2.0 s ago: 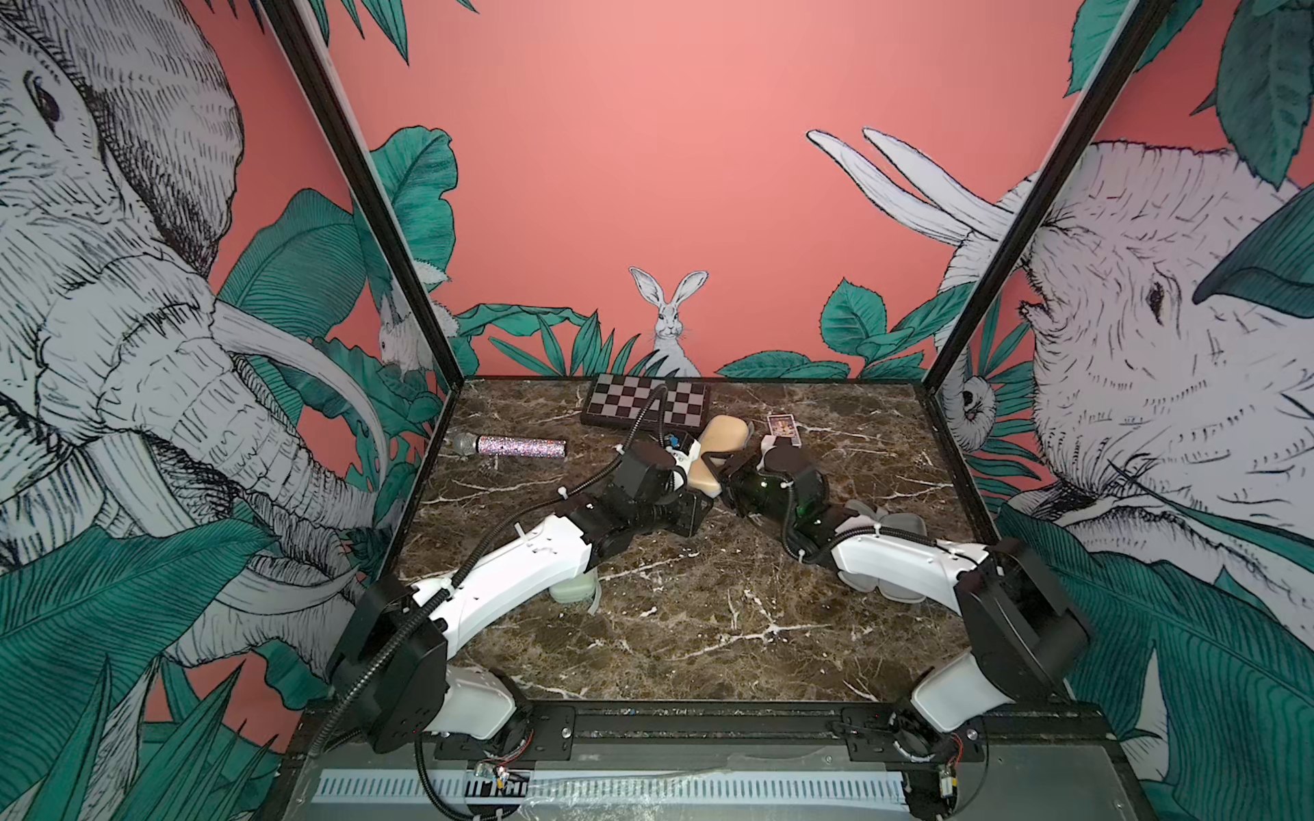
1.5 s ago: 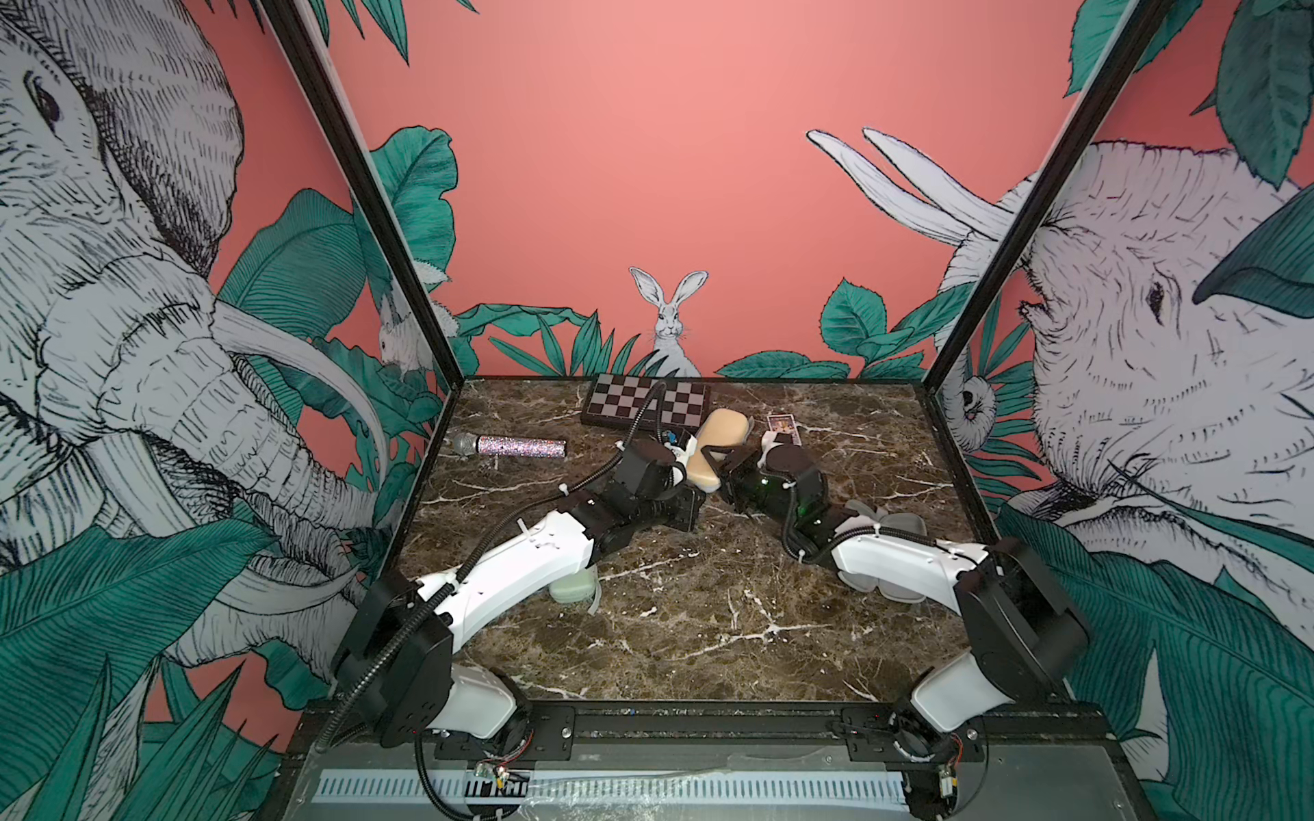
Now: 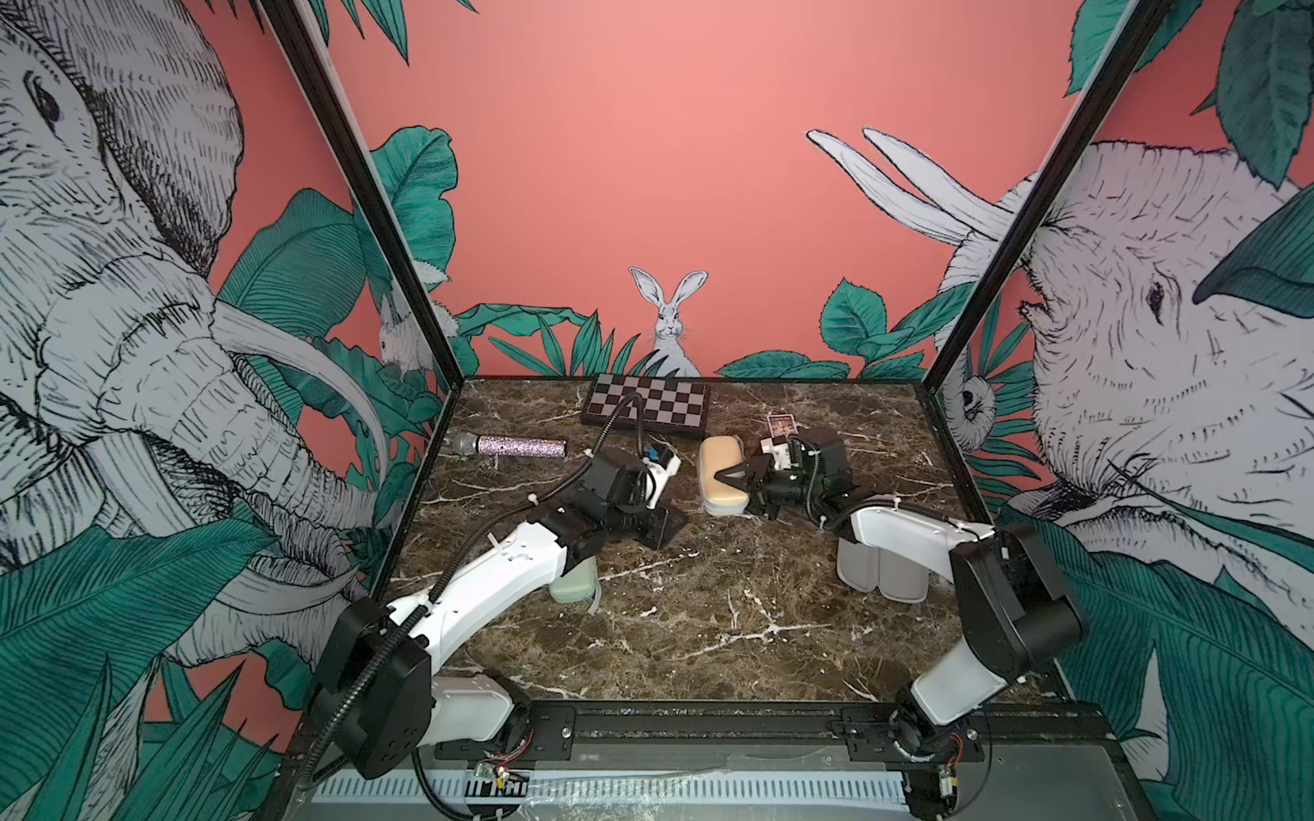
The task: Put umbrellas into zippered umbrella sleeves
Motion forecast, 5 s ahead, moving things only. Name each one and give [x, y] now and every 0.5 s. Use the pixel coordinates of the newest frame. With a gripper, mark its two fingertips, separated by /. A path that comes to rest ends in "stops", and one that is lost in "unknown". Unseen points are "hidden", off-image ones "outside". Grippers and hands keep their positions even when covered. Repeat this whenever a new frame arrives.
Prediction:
tan zippered umbrella sleeve: [723, 474] [714, 464] [710, 464] [710, 462] [711, 482] [711, 518] [707, 539] [704, 541] [697, 537] stops
robot's left gripper: [674, 513]/[687, 519] [697, 520]/[714, 538] [702, 509]/[718, 526] [708, 511]/[715, 517] [700, 522]/[700, 522] [678, 531]/[678, 531] [689, 563]/[689, 563] [693, 563]/[693, 563] [683, 558]/[683, 558] [648, 544]/[648, 544] [657, 557]/[657, 557]
robot's right gripper: [714, 477]/[719, 490] [712, 476]/[717, 482] [707, 476]/[710, 483] [705, 474]/[709, 480] [709, 493]/[713, 498] [705, 520]/[710, 524] [713, 529]/[741, 532] [712, 563]/[739, 533] [715, 570]/[735, 543] [724, 564]/[732, 539] [732, 543]/[742, 498]

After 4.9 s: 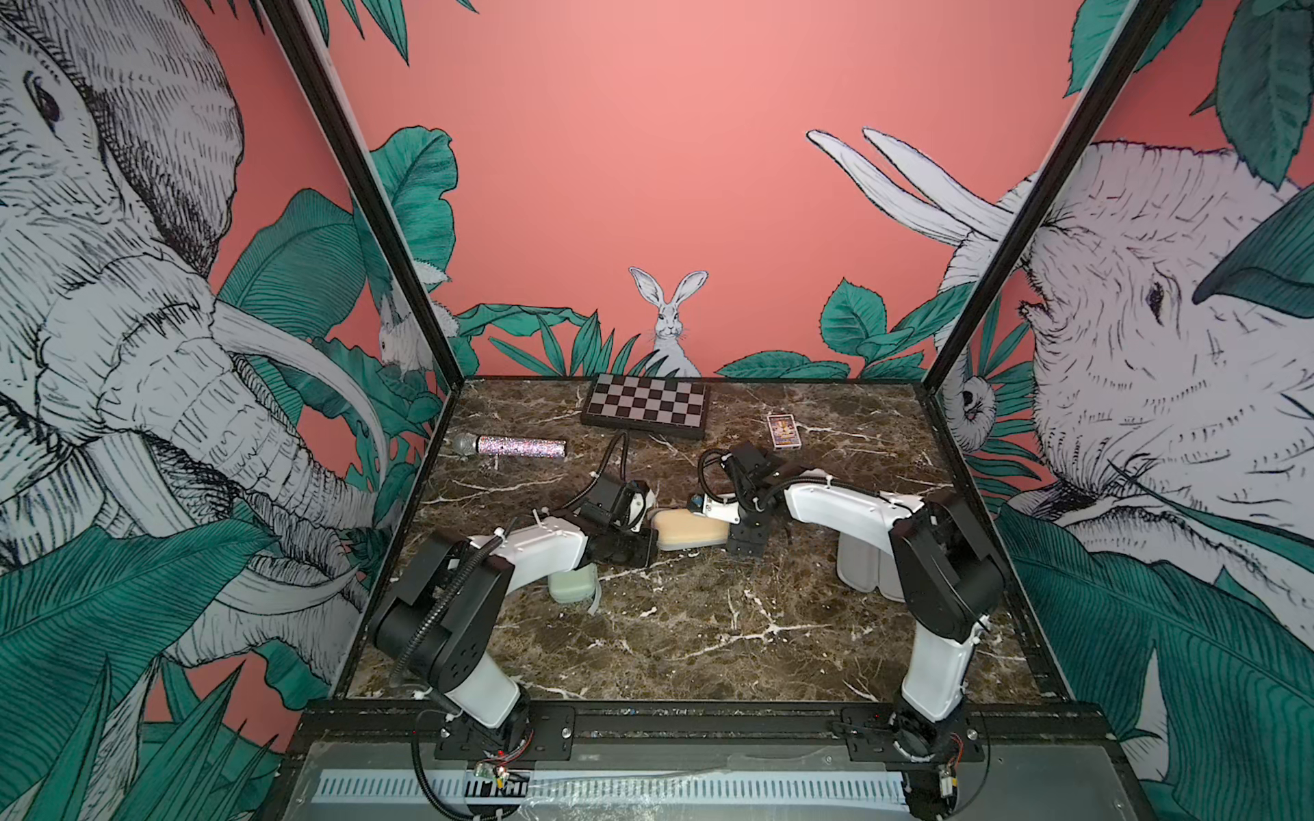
tan zippered umbrella sleeve: [694, 530] [698, 530] [698, 538] [700, 540] [704, 536] [702, 530] [668, 526] [649, 540] stops
black zippered sleeve with grey lining: [883, 554] [883, 554] [883, 554] [883, 554] [883, 554] [883, 554] [883, 554] [883, 554] [883, 554] [877, 554] [784, 549]
robot's left gripper: [657, 552]/[657, 552] [685, 571]/[686, 571] [704, 573]/[704, 573] [705, 573]/[705, 573] [695, 568]/[695, 568] [668, 550]/[668, 550] [623, 531]/[634, 531] [580, 509]/[597, 508] [661, 478]/[689, 486] [660, 464]/[689, 469] [665, 473]/[685, 474]
robot's right gripper: [732, 546]/[739, 501] [708, 520]/[754, 519] [695, 522]/[739, 542] [688, 508]/[727, 525] [701, 514]/[721, 521] [695, 514]/[715, 521] [659, 512]/[679, 516] [633, 521]/[671, 518] [803, 482]/[846, 489] [830, 545]/[851, 549] [769, 554]/[770, 554]

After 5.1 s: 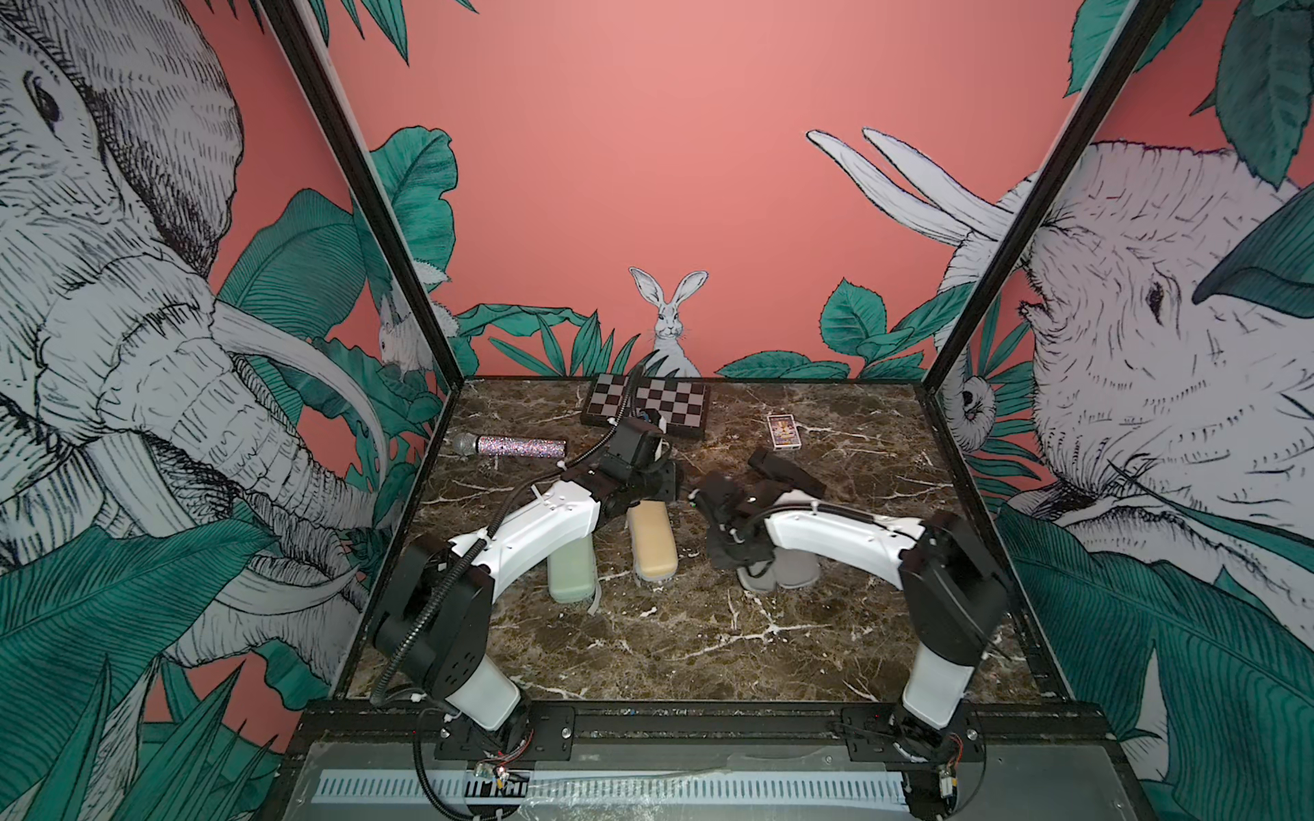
black zippered sleeve with grey lining: [772, 548] [731, 536] [733, 534] [730, 542] [731, 548] [750, 551] [753, 554] [749, 554] [742, 552] [724, 553] [727, 555]
black folded umbrella: [786, 474] [786, 474] [788, 476] [779, 482] [764, 496] [731, 540] [730, 558] [725, 556] stops
robot's left gripper: [661, 472]/[681, 473] [666, 481]/[688, 480] [669, 518]/[695, 517] [684, 529]/[698, 528] [701, 534]/[703, 533] [714, 535]/[714, 535] [709, 545]/[709, 545] stops
robot's right gripper: [735, 553]/[735, 553] [720, 486]/[764, 487] [763, 485]/[804, 472] [769, 490]/[795, 480] [735, 489]/[754, 486] [719, 547]/[737, 548] [715, 564]/[743, 562] [772, 514]/[805, 524] [735, 533]/[755, 552] [713, 540]/[735, 556] [712, 542]/[742, 557]

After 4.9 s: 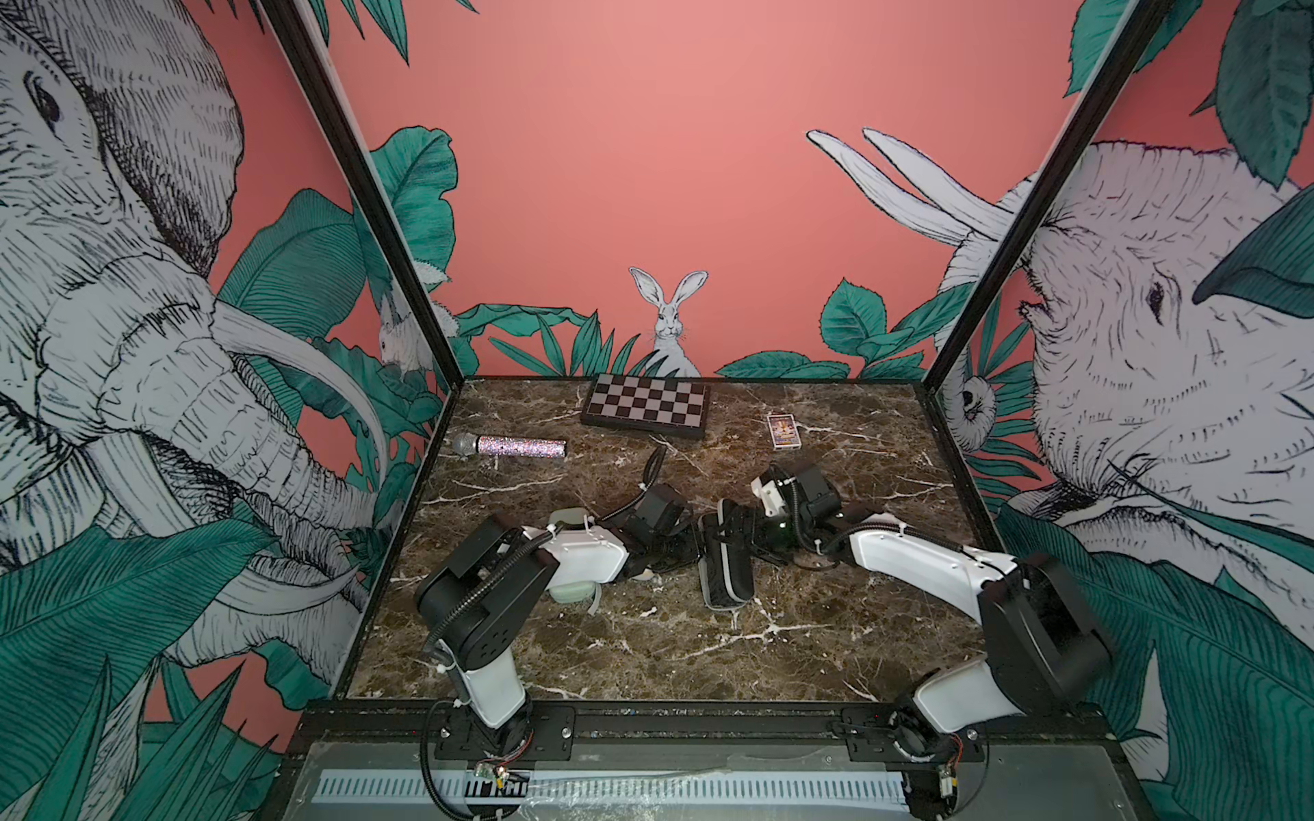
black zippered sleeve with grey lining: [727, 554] [730, 560] [728, 563] [721, 564] [720, 562] [717, 562] [706, 558] [701, 556] [702, 555] [709, 549] [708, 526]
robot's left gripper: [705, 549]/[706, 548] [704, 552]/[705, 552] [703, 554]/[705, 553] [679, 546]/[695, 539] [701, 552]/[721, 543] [692, 555]/[709, 550] [678, 552]/[703, 545] [680, 557]/[707, 547] [694, 551]/[707, 543] [702, 548]/[710, 539] [698, 533]/[712, 517]
robot's right gripper: [713, 535]/[740, 549] [722, 524]/[754, 542] [710, 527]/[742, 545] [698, 529]/[727, 549] [708, 524]/[734, 546] [735, 549]/[764, 561] [715, 561]/[742, 568] [708, 559]/[729, 566] [703, 556]/[718, 571] [704, 549]/[715, 569] [708, 539]/[713, 548]

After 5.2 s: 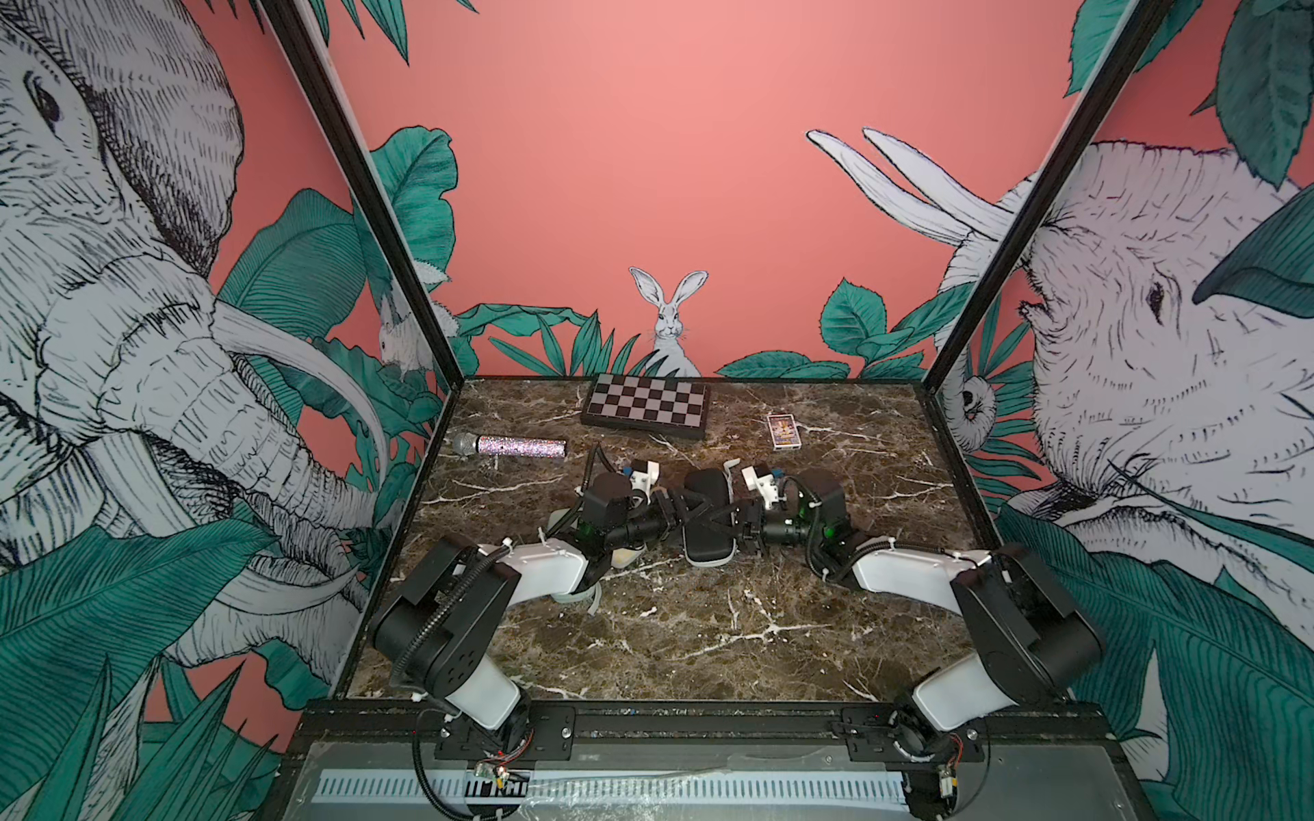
black zippered sleeve with grey lining: [706, 515] [702, 496] [694, 464] [690, 449] [689, 451] [688, 450] [688, 454] [691, 467] [707, 475] [718, 498] [721, 521]
robot's left gripper: [697, 519]/[710, 502] [702, 491]/[705, 484] [689, 444]/[695, 438] [694, 438]/[701, 437] [695, 439]/[702, 438] [693, 436]/[701, 435] [692, 440]/[699, 438] [691, 452]/[698, 447] [700, 465]/[710, 460] [720, 496]/[730, 491] [704, 522]/[716, 514]
robot's right gripper: [702, 523]/[706, 531] [696, 509]/[701, 520] [738, 499]/[753, 495] [720, 526]/[733, 508] [694, 513]/[702, 501] [695, 507]/[698, 503] [699, 507]/[699, 507] [702, 522]/[702, 522] [699, 542]/[699, 542] [735, 556]/[735, 556] [753, 564]/[753, 564]

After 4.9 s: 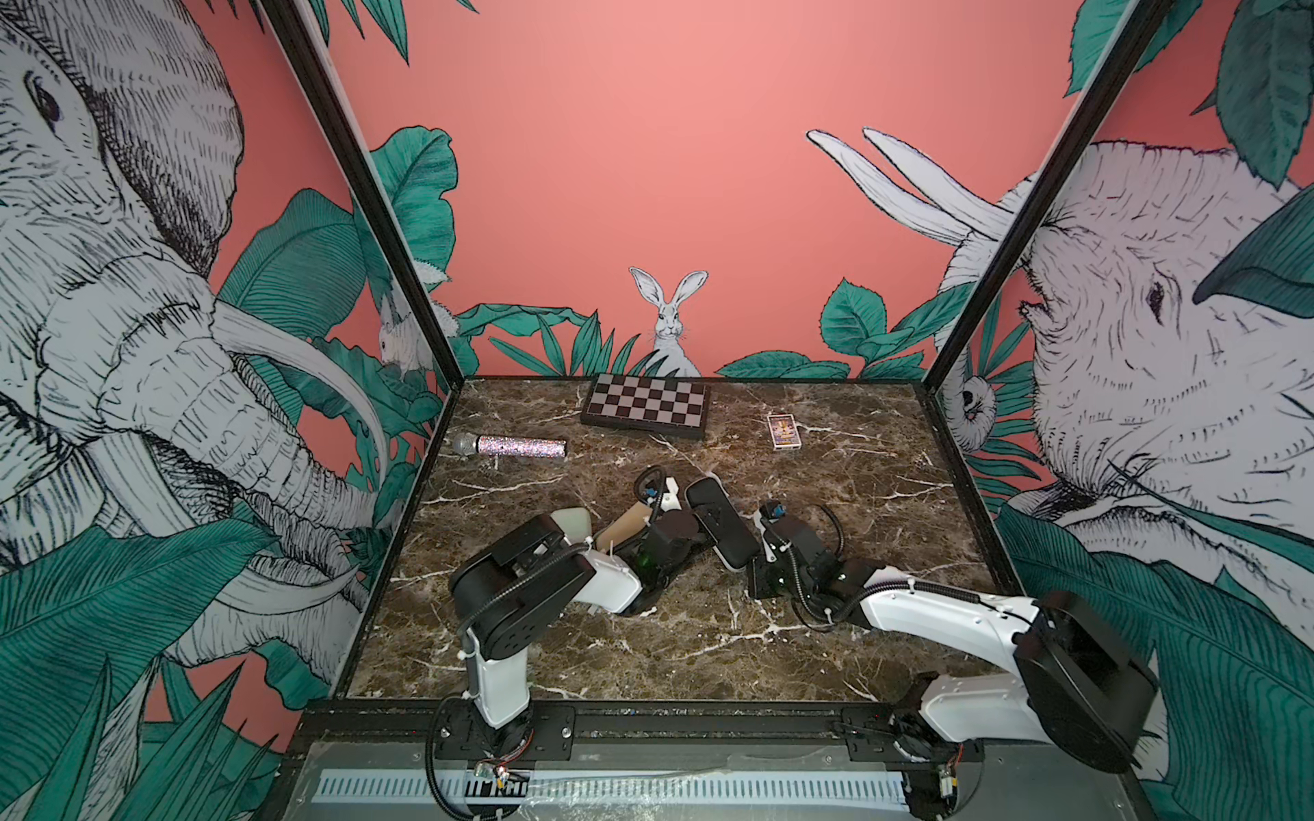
robot's left gripper: [710, 515]/[722, 508] [700, 533]/[711, 524] [693, 569]/[712, 555] [696, 541]/[712, 537] [743, 496]/[744, 496] [737, 500]/[737, 500] [735, 509]/[735, 509] [737, 518]/[737, 518] [738, 525]/[738, 525] [742, 522]/[742, 522] [712, 527]/[721, 524]
robot's right gripper: [748, 565]/[748, 565] [759, 544]/[760, 544] [774, 531]/[774, 531] [778, 514]/[778, 514] [752, 506]/[752, 506] [751, 511]/[751, 511] [751, 511]/[751, 511] [752, 512]/[752, 512] [767, 530]/[767, 529] [750, 551]/[750, 551] [735, 569]/[735, 569]

